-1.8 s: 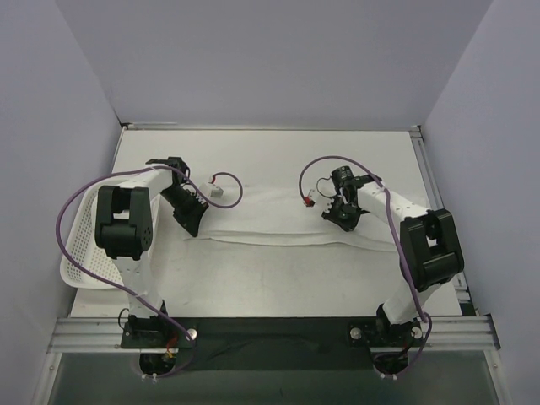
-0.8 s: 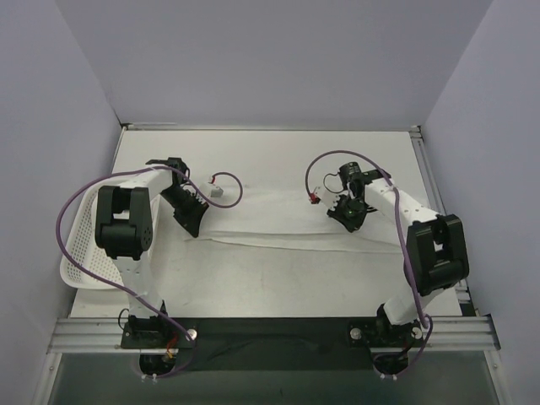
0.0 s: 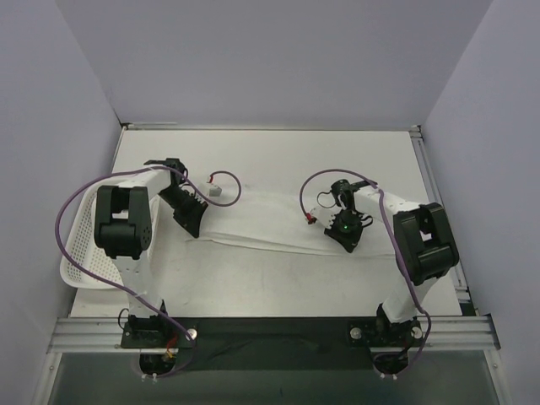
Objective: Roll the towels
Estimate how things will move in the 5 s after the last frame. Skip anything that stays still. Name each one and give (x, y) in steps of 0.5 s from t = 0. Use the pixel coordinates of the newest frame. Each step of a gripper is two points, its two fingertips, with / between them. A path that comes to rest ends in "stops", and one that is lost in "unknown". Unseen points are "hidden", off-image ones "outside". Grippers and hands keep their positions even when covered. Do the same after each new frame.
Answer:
robot's left gripper: (196, 235)/(197, 237) (192, 236)/(195, 240) (202, 219)/(206, 224) (200, 228)/(202, 229) (204, 180)/(210, 184) (202, 203)/(203, 204) (197, 199)/(206, 202) (191, 163)/(215, 174) (193, 160)/(217, 171) (197, 161)/(219, 172) (198, 162)/(220, 172)
robot's right gripper: (350, 251)/(350, 251) (351, 254)/(353, 247) (384, 231)/(390, 229) (398, 242)/(404, 241) (404, 192)/(407, 191) (408, 208)/(408, 208) (404, 195)/(420, 190) (419, 207)/(432, 208) (414, 220)/(425, 222) (418, 220)/(431, 222) (419, 220)/(431, 222)

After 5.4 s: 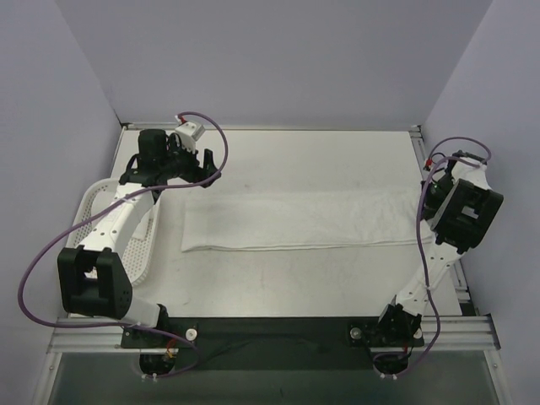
white towel: (305, 219) (312, 219) (289, 219) (275, 219) (273, 219) (271, 219) (270, 220) (269, 221) (277, 214) stops
robot's left gripper: (199, 162)/(220, 173) (196, 163)/(218, 170) (190, 177)/(212, 178) (185, 182)/(208, 180) (186, 185)/(208, 183) (186, 185)/(208, 183) (192, 194)/(214, 197) (215, 230)/(216, 230) (233, 175)/(233, 176) (227, 191)/(234, 195) (248, 235)/(251, 249)
robot's right gripper: (420, 221)/(420, 222) (429, 213)/(430, 213) (361, 195)/(362, 195) (302, 202)/(303, 202) (286, 207)/(287, 207) (281, 216)/(282, 216) (282, 201)/(293, 201) (326, 199)/(329, 199) (313, 259)/(321, 256) (321, 240)/(329, 240) (312, 264)/(319, 265)

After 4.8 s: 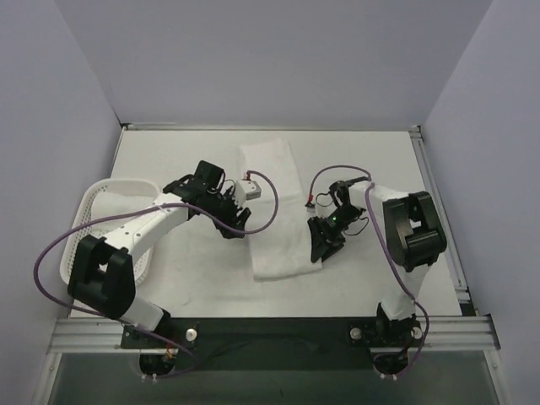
white towel: (278, 211) (278, 212) (278, 210) (280, 211) (281, 213) (281, 216) (283, 232) (283, 231) (283, 227) (283, 223) (279, 218)
robot's left gripper: (237, 221)/(244, 235) (259, 218)/(262, 222) (263, 245)/(264, 244) (250, 228)/(256, 231) (253, 257)/(250, 278) (257, 267)/(256, 273) (259, 291)/(258, 293) (266, 254)/(266, 256) (262, 245)/(262, 246) (263, 244)/(264, 244) (257, 235)/(261, 236)
robot's right gripper: (314, 261)/(319, 261) (324, 230)/(332, 232) (294, 241)/(295, 242) (292, 244)/(295, 246) (282, 223)/(285, 223) (280, 237)/(283, 237) (287, 227)/(291, 227) (284, 241)/(287, 240) (289, 231)/(296, 230) (304, 220)/(308, 222) (299, 247)/(299, 247)

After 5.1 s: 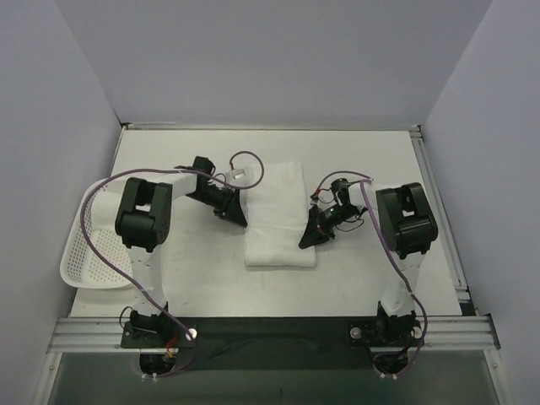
white towel: (278, 216) (278, 216) (278, 216) (279, 214) (278, 212) (275, 215) (272, 216) (272, 216) (280, 222) (283, 224) (287, 224)
robot's left gripper: (244, 224)/(248, 225) (250, 213)/(254, 233) (267, 247)/(264, 269) (265, 251)/(265, 255) (265, 251)/(266, 253) (263, 257)/(263, 257) (259, 255)/(260, 255) (251, 246)/(253, 244) (227, 223)/(229, 226) (254, 240)/(250, 266) (275, 243)/(268, 259)
robot's right gripper: (301, 248)/(301, 248) (300, 249)/(301, 249) (300, 249)/(300, 249) (309, 239)/(315, 240) (315, 267)/(320, 248) (296, 263)/(296, 244) (291, 252)/(291, 250) (286, 253)/(287, 251) (292, 258)/(293, 258) (295, 258)/(296, 258) (302, 256)/(303, 257)

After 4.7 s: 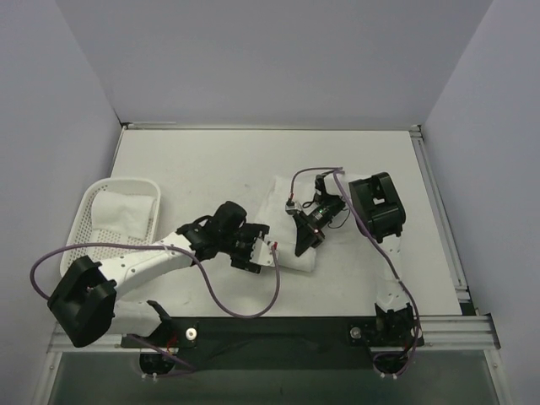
white towel: (283, 224) (289, 224) (283, 225) (276, 228) (270, 230) (269, 232) (267, 233) (267, 241) (268, 258) stops
robot's left gripper: (263, 237)/(258, 261) (274, 247)/(271, 256) (261, 255)/(258, 265) (259, 251)/(258, 257) (257, 253)/(257, 254) (255, 254)/(256, 254) (242, 243)/(244, 243) (200, 182)/(204, 188) (178, 169)/(194, 190) (240, 234)/(238, 264) (259, 252)/(252, 275)
robot's right gripper: (297, 257)/(298, 258) (303, 255)/(304, 256) (290, 250)/(296, 251) (329, 217)/(336, 213) (301, 264)/(304, 243) (287, 257)/(287, 244) (277, 253)/(277, 250) (287, 266)/(287, 263) (285, 270)/(287, 270) (284, 266)/(286, 266) (281, 263)/(283, 263)

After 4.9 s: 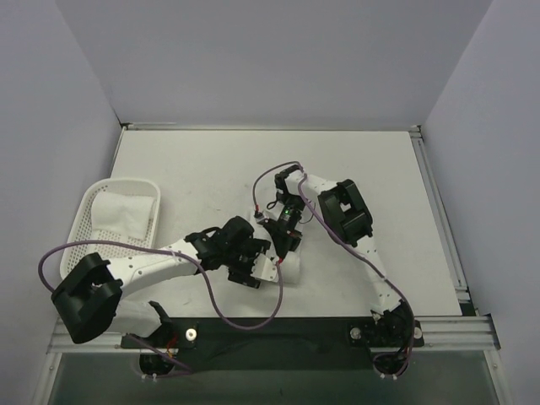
white towel: (267, 255) (267, 253) (265, 250) (265, 238) (265, 238) (265, 246) (265, 255) (265, 258) (266, 256) (268, 253) (267, 251)
robot's left gripper: (259, 251)/(252, 276) (260, 256)/(259, 263) (257, 251)/(256, 256) (257, 241)/(257, 241) (257, 241)/(257, 242) (255, 239)/(255, 241) (228, 204)/(229, 212) (210, 216)/(215, 235) (243, 247)/(238, 277) (255, 234)/(250, 262) (258, 241)/(250, 268)
robot's right gripper: (281, 263)/(283, 263) (285, 242)/(292, 241) (315, 199)/(323, 193) (298, 259)/(302, 243) (281, 256)/(279, 234) (277, 244)/(277, 241) (282, 268)/(282, 264) (276, 261)/(278, 261) (274, 258)/(277, 258) stops

